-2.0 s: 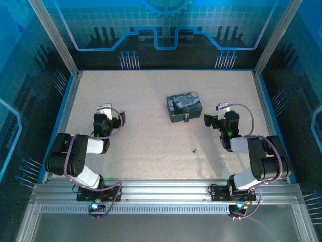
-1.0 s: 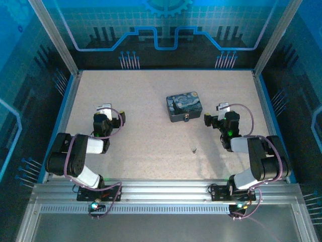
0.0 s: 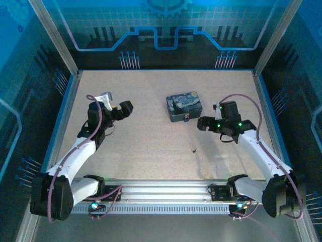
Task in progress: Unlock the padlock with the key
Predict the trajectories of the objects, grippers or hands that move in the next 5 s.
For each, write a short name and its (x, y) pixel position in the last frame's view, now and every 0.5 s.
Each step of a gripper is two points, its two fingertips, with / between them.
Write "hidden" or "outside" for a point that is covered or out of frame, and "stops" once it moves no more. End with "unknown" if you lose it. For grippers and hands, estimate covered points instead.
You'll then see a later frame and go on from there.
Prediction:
robot's left gripper: (116, 107)/(130, 103) (136, 119)/(149, 116) (136, 120)/(149, 116) (136, 120)/(149, 116) (136, 120)/(149, 116) (135, 120)/(148, 116) (134, 120)/(147, 116) (135, 118)/(147, 113) (143, 114)/(153, 110) (159, 112)/(166, 109) (167, 114)/(171, 112)
robot's right gripper: (200, 123)/(216, 125) (187, 150)/(200, 150) (189, 152)/(197, 152) (191, 152)/(196, 152) (194, 152)/(195, 152) (195, 151)/(196, 151) (193, 144)/(193, 144) (185, 126)/(185, 126) (178, 118)/(178, 118) (172, 119)/(172, 119) (170, 119)/(170, 119)

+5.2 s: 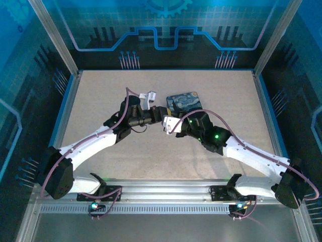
small metal key: hidden hidden (168, 111) (168, 109) (169, 110) (169, 110) (169, 110) (168, 111) (168, 111) (173, 112) (179, 112)
robot's left gripper: (168, 113)/(171, 112) (169, 113)/(170, 113) (167, 109)/(167, 109) (167, 108)/(167, 108) (168, 109)/(169, 109) (169, 109)/(169, 109) (169, 109)/(169, 109) (169, 108)/(170, 109) (169, 108)/(170, 109) (169, 108)/(169, 108) (164, 103)/(169, 106)
robot's right gripper: (169, 118)/(169, 118) (169, 119)/(170, 117) (174, 124)/(180, 113) (182, 113)/(185, 108) (176, 118)/(176, 113) (171, 118)/(171, 114) (168, 117)/(168, 114) (167, 116)/(167, 114) (167, 114)/(167, 113) (167, 114)/(167, 114) (169, 118)/(169, 118)

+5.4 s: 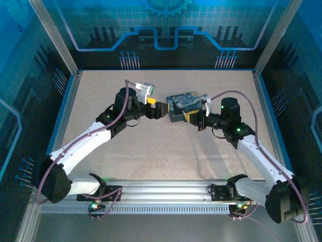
small metal key: (184, 113) (210, 120) (220, 125) (221, 128) (219, 128) (214, 128) (202, 125) (181, 117) (173, 115) (170, 115) (169, 114)
small blue padlock: (186, 119) (186, 119) (186, 119) (186, 120) (179, 124) (167, 130) (164, 131) (164, 131) hidden hidden hidden
blue Starry Night tin box: (184, 106) (184, 106) (184, 106) (184, 107) (180, 111) (174, 117) (171, 119) (169, 119) (168, 118) (166, 117) (164, 117)
robot's left gripper: (155, 101)/(168, 105) (172, 102)/(186, 106) (193, 103)/(205, 108) (194, 105)/(207, 110) (190, 111)/(202, 117) (179, 120)/(191, 126) (174, 119)/(186, 125) (147, 114)/(160, 118) (150, 127)/(161, 129) (153, 130)/(163, 131) (153, 128)/(162, 130)
robot's right gripper: (186, 115)/(186, 115) (215, 121)/(215, 121) (221, 129)/(221, 129) (221, 131)/(221, 131) (221, 131)/(221, 131) (215, 130)/(215, 130) (204, 129)/(204, 129) (181, 118)/(181, 118) (175, 117)/(175, 117) (171, 116)/(171, 116) (170, 116)/(170, 116)

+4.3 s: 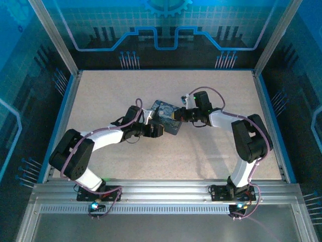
small metal key: (171, 115) (169, 114) (169, 114) (168, 114) (168, 114) (168, 114) (168, 114) (168, 113) (171, 115) (176, 124) (177, 133)
robot's left gripper: (152, 130)/(163, 131) (153, 127)/(162, 129) (154, 127)/(162, 130) (155, 128)/(162, 130) (155, 128)/(161, 130) (157, 128)/(162, 130) (158, 129)/(162, 130) (159, 129)/(162, 130) (160, 130)/(163, 130) (164, 130)/(166, 130) (165, 130)/(167, 129)
robot's right gripper: (173, 117)/(173, 117) (170, 116)/(170, 116) (170, 116)/(170, 116) (170, 116)/(170, 116) (169, 116)/(169, 116) (169, 116)/(169, 116) (169, 116)/(169, 116) (169, 115)/(169, 115) (172, 110)/(172, 110) (180, 127)/(180, 127) (177, 134)/(177, 134)

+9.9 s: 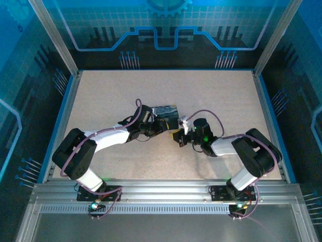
robot's left gripper: (165, 130)/(167, 128) (165, 130)/(167, 128) (165, 130)/(167, 129) (164, 130)/(167, 129) (163, 130)/(166, 128) (163, 128)/(166, 127) (163, 127)/(165, 125) (163, 127)/(166, 125) (165, 128)/(167, 127) (162, 130)/(168, 127) (152, 138)/(159, 134)
robot's right gripper: (171, 134)/(171, 134) (171, 133)/(171, 133) (171, 133)/(171, 133) (170, 132)/(170, 132) (168, 131)/(168, 131) (167, 129)/(167, 129) (166, 128)/(166, 128) (167, 128)/(167, 128) (168, 130)/(168, 130) (168, 131)/(168, 131) (166, 132)/(166, 132)

